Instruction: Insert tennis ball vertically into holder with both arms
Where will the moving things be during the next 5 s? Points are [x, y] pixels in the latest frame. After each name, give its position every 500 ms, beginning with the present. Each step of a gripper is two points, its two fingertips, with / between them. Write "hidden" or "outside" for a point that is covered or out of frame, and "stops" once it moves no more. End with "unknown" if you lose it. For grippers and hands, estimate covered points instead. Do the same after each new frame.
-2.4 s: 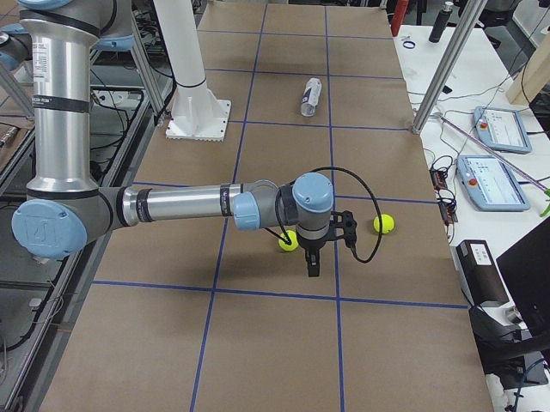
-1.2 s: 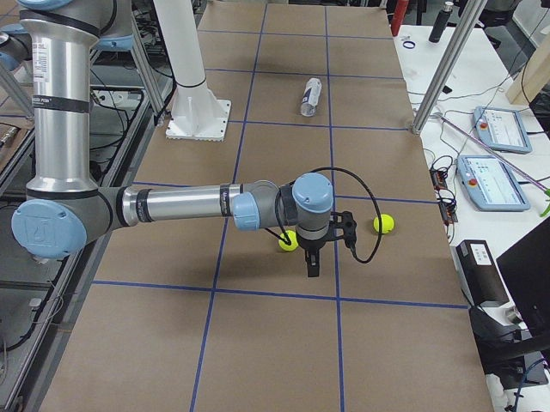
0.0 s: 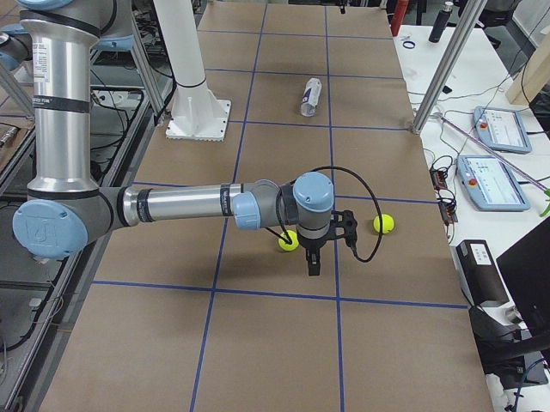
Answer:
robot's left gripper: [353, 7]/[342, 15] [358, 30]/[343, 38] [339, 63]/[320, 67] [324, 80]/[304, 81] [314, 94]/[295, 95] [312, 99]/[294, 100] [314, 103]/[296, 104] [315, 107]/[297, 107] [315, 111]/[297, 111] stops

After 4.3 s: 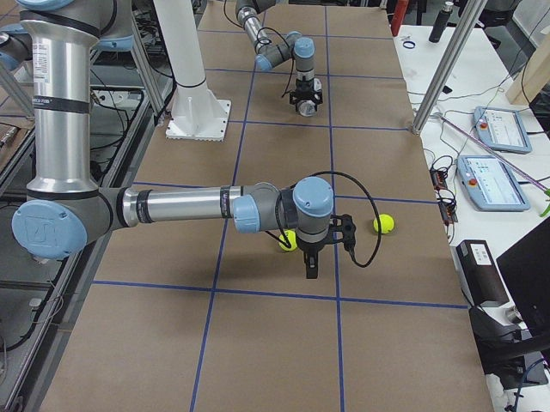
clear tennis ball can: [311, 97] [312, 96] [313, 95] [315, 94] [319, 92] [322, 91] [321, 95] [319, 101] [316, 107] stops
robot's left gripper: [315, 112]/[297, 112] [315, 112]/[299, 112] [316, 110]/[302, 110] [322, 98]/[306, 101] [326, 87]/[308, 92] [332, 77]/[314, 82] [337, 82]/[321, 87] [334, 89]/[318, 94] [326, 94]/[311, 98] stops
robot's right gripper: [309, 244]/[311, 273] [309, 244]/[311, 273] [309, 243]/[311, 272] [310, 242]/[312, 271] [311, 242]/[313, 271] [312, 239]/[315, 268] [315, 233]/[317, 262] [321, 225]/[325, 253] [328, 211]/[329, 237] [322, 209]/[324, 232] [304, 221]/[305, 244]

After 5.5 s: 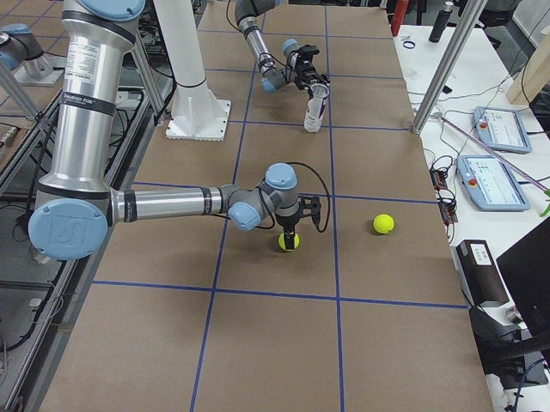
yellow tennis ball: [289, 240] [291, 234] [293, 228] [305, 180] [320, 119] [330, 73] [327, 63] [322, 72] [320, 78] [319, 83] [319, 88]
robot's right gripper: [291, 226]/[291, 249] [289, 233]/[289, 253] [290, 229]/[291, 243] [312, 179]/[312, 194] [326, 106]/[325, 120] [332, 64]/[328, 77] [327, 59]/[324, 70] [322, 70]/[318, 79] [321, 75]/[317, 84] stops

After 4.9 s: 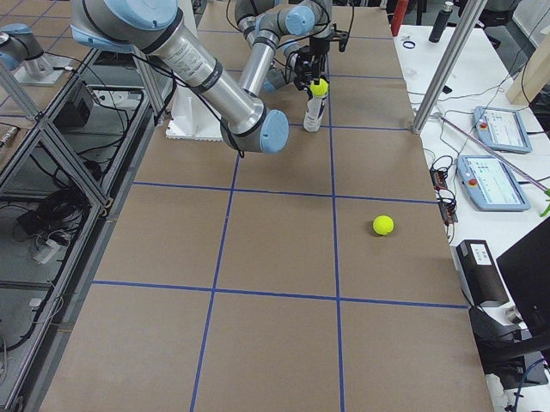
yellow tennis ball: [319, 87] [320, 90] [317, 101] [313, 114] [311, 122] stops
yellow tennis ball: [383, 224] [383, 224] [383, 224] [383, 224] [383, 224] [383, 224] [384, 225] [384, 226] [387, 215] [388, 195] [365, 139]
robot's right gripper: [321, 73]/[316, 86] [321, 72]/[316, 85] [320, 75]/[316, 87] [323, 88]/[322, 101] [341, 128]/[347, 144] [367, 179]/[377, 197] [376, 217]/[390, 232] [378, 222]/[392, 235] [379, 228]/[389, 238] [384, 193]/[391, 206] [371, 135]/[373, 150]

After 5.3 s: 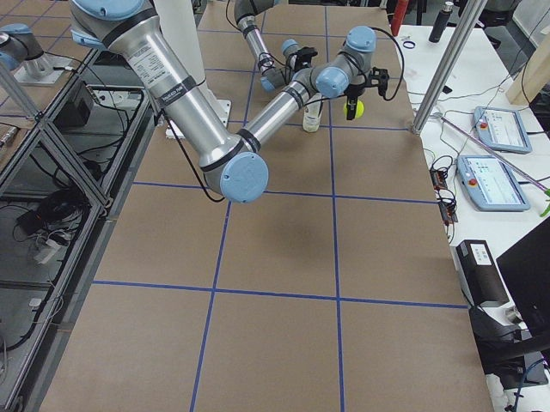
yellow tennis ball: [353, 109] [329, 87] [318, 85] [316, 96] [313, 107] stops
robot's left gripper: [327, 93]/[309, 98] [327, 94]/[309, 98] [325, 95]/[307, 99] [324, 95]/[306, 100] [324, 95]/[306, 100] [325, 92]/[306, 96] [329, 82]/[310, 86] [340, 57]/[323, 64] [344, 30]/[330, 40] [350, 6]/[338, 17] outside/[327, 6]
robot's right gripper: [351, 107]/[351, 121] [323, 78]/[321, 91] [315, 75]/[313, 86] [315, 71]/[312, 86] [316, 70]/[314, 86] [338, 105]/[343, 121] [356, 154]/[367, 172] [351, 216]/[363, 240] [329, 263]/[336, 293] [321, 273]/[327, 304] [318, 275]/[324, 305]

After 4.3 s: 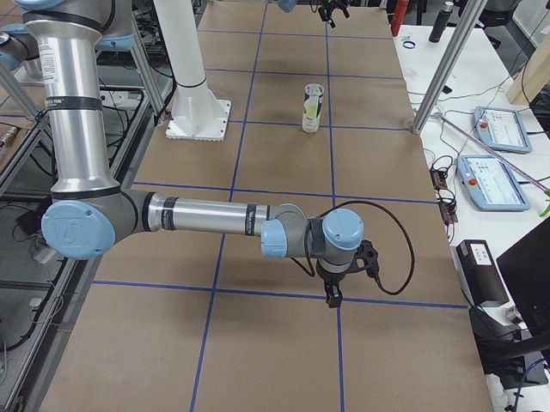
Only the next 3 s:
robot's left gripper: [348, 15]/[335, 25] outside/[334, 10] outside outside stops

